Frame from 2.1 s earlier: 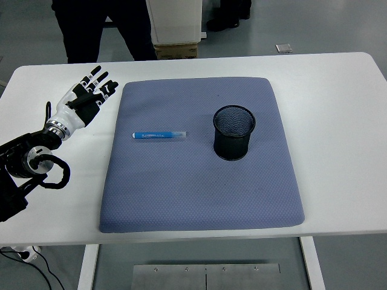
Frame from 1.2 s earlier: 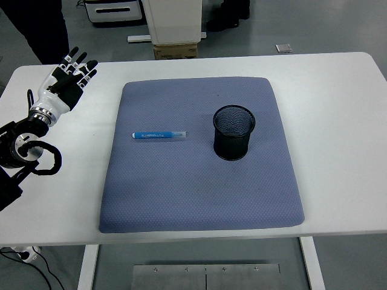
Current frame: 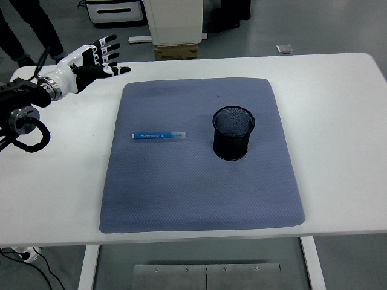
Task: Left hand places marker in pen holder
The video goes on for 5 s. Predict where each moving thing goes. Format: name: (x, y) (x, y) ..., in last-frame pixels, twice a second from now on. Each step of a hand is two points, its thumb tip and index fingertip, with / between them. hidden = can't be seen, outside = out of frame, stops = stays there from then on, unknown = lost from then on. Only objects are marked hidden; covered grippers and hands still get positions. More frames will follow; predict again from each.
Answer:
black and white left robot hand: (129, 69)/(115, 37) (162, 107)/(168, 63) (169, 128)/(188, 86) (164, 145)/(193, 107) (155, 149)/(186, 115) (149, 150)/(179, 125) (153, 148)/(176, 132) (158, 145)/(172, 137) (159, 147)/(173, 140) (160, 147)/(172, 142) (162, 145)/(170, 145)

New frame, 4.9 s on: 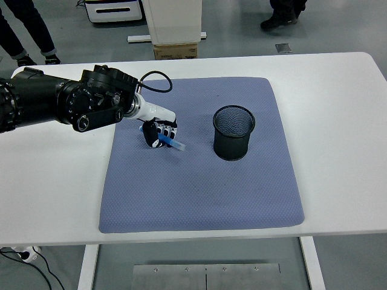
blue marker with clear cap: (163, 138) (163, 137) (164, 141) (163, 142) (169, 133) (181, 118) (206, 106) (243, 104) (259, 112) (267, 112) (263, 115)
black and white left robot hand: (161, 145)/(170, 146) (163, 143)/(171, 144) (162, 145)/(173, 143) (162, 145)/(173, 143) (168, 136)/(179, 134) (179, 121)/(191, 118) (203, 109)/(217, 105) (238, 106)/(254, 102) (253, 114)/(270, 108) (261, 115)/(278, 104) (259, 107)/(273, 90)

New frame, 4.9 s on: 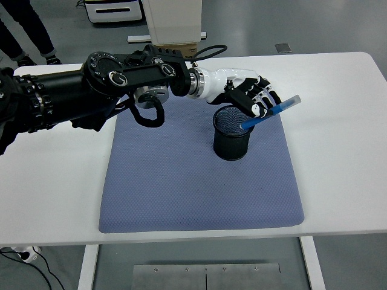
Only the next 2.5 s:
blue marker with clear cap: (270, 112) (237, 127) (231, 129) stops
black and white left robot hand: (262, 115)/(279, 103) (245, 80)/(252, 42) (193, 71)/(184, 32) (116, 72)/(89, 40) (90, 85)/(58, 57) (83, 95)/(50, 68)

